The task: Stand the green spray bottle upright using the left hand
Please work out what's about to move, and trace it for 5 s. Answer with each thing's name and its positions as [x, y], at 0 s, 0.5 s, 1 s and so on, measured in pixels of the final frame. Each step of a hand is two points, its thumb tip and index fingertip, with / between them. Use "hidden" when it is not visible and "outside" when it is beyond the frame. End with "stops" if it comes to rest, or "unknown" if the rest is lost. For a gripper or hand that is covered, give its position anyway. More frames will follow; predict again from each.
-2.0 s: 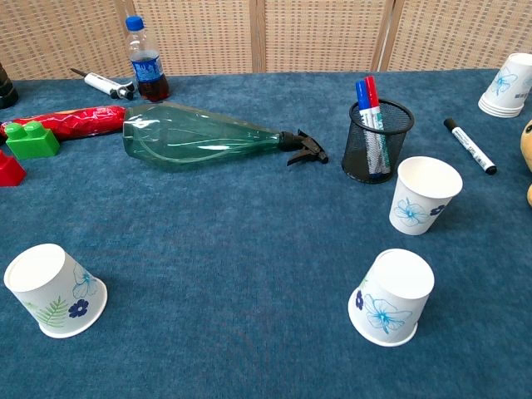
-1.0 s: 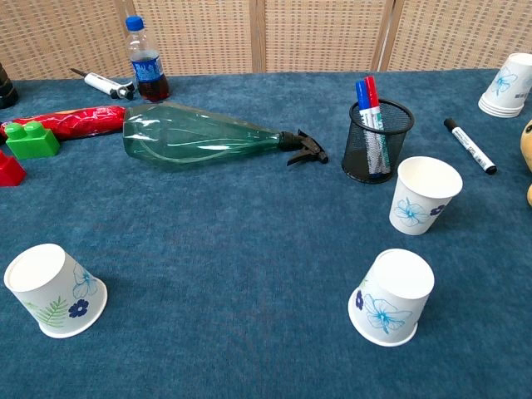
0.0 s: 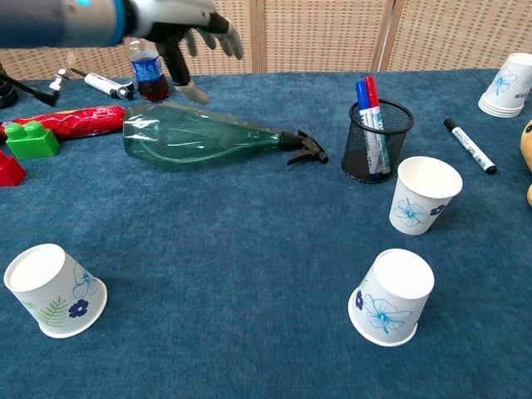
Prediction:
green spray bottle: [209, 137] [209, 137] [209, 137] [209, 136] [207, 120] [200, 76] [184, 58] [182, 67] [199, 70] [211, 62] [208, 66]
left robot hand: [207, 101]/[240, 57] [236, 129]/[264, 89] [249, 151]/[273, 114] [245, 156]/[262, 124] [247, 125]/[255, 88] [244, 48]/[235, 11] [215, 7]/[198, 0] [208, 23]/[193, 3] [221, 25]/[205, 2] [232, 10]/[216, 0] [229, 14]/[213, 0]

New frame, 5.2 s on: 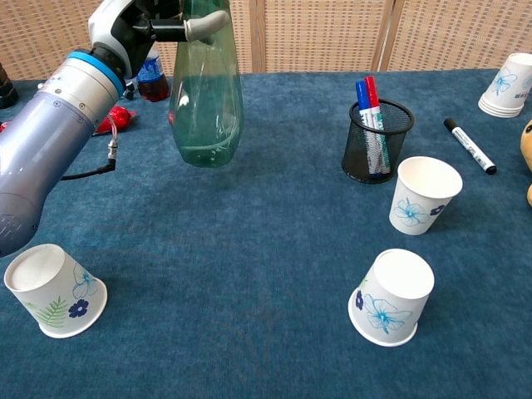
green spray bottle: [206, 67] [181, 73] [167, 87] [169, 101] [169, 112] [159, 119] [148, 123] [142, 125] [139, 126] [139, 127] [148, 128]
left robot hand: [228, 16]/[211, 0] [199, 25]/[185, 2] [183, 48]/[173, 14] [183, 64]/[180, 27] [180, 75]/[186, 40] [169, 86]/[185, 63] [155, 94]/[182, 82] [138, 81]/[172, 65] [119, 64]/[161, 42] [103, 57]/[153, 36] [103, 49]/[157, 34]

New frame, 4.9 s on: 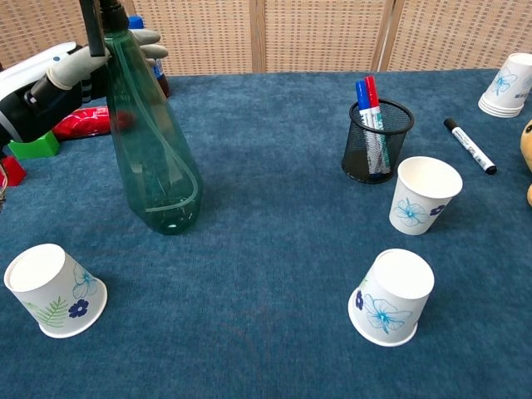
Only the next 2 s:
left robot hand: [108, 53]/[160, 37] [81, 32]/[145, 23] [35, 28]/[93, 19] outside outside

